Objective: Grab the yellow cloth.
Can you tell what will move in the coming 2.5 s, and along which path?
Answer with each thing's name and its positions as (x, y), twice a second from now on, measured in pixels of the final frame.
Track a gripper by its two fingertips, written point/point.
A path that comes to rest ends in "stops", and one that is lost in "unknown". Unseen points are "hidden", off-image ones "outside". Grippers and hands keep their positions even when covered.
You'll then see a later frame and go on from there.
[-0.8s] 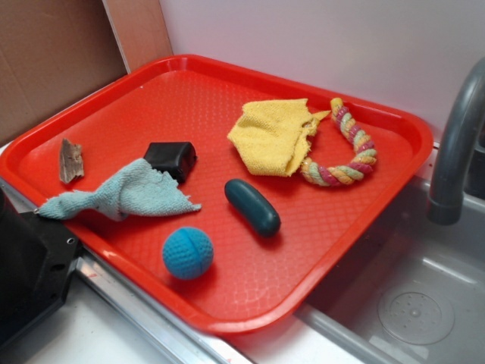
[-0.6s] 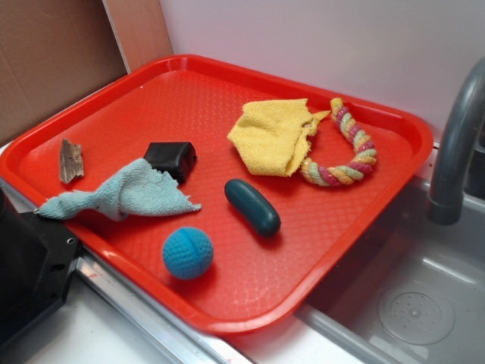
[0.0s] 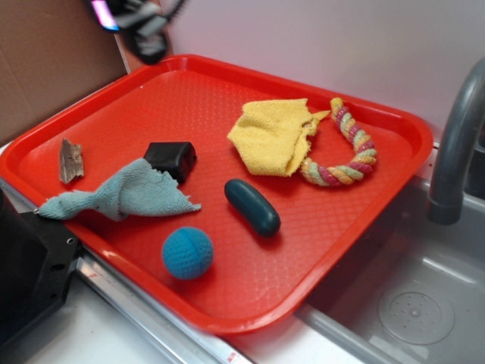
yellow cloth: (273, 136) (272, 136) (268, 136) (226, 110) (158, 66) (129, 13)
robot's right gripper: (130, 35)/(162, 57) (250, 83)/(280, 113) (254, 112)/(278, 133) (243, 115)/(254, 124) (173, 54)/(185, 59) outside

